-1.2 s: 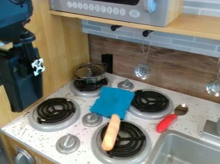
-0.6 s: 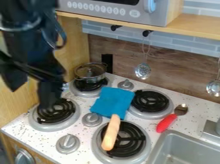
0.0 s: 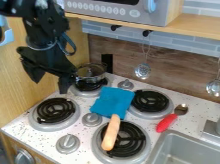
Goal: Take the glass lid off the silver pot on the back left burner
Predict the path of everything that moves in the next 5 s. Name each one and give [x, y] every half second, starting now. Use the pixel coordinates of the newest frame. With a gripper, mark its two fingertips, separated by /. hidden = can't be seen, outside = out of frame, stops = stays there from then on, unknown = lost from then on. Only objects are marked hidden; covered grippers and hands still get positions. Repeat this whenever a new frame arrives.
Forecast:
black robot gripper: [37, 83]/[63, 93] [51, 80]/[73, 90] [57, 75]/[77, 80] [63, 71]/[81, 73] [68, 67]/[86, 70] [77, 66]/[96, 68] [81, 67]/[99, 69] [83, 69]/[97, 70] [86, 70]/[94, 72] [88, 72]/[92, 73] [88, 72]/[92, 73]

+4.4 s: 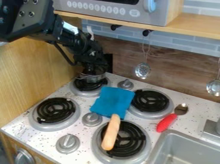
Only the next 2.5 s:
glass lid with knob: [90, 70] [91, 70] [91, 68] [88, 65] [84, 76] [81, 87]
black robot gripper: [88, 72]/[92, 73] [88, 72]/[92, 73] [87, 71]/[91, 72] [85, 68]/[89, 68] [82, 78]/[86, 79] [79, 89]/[84, 90]

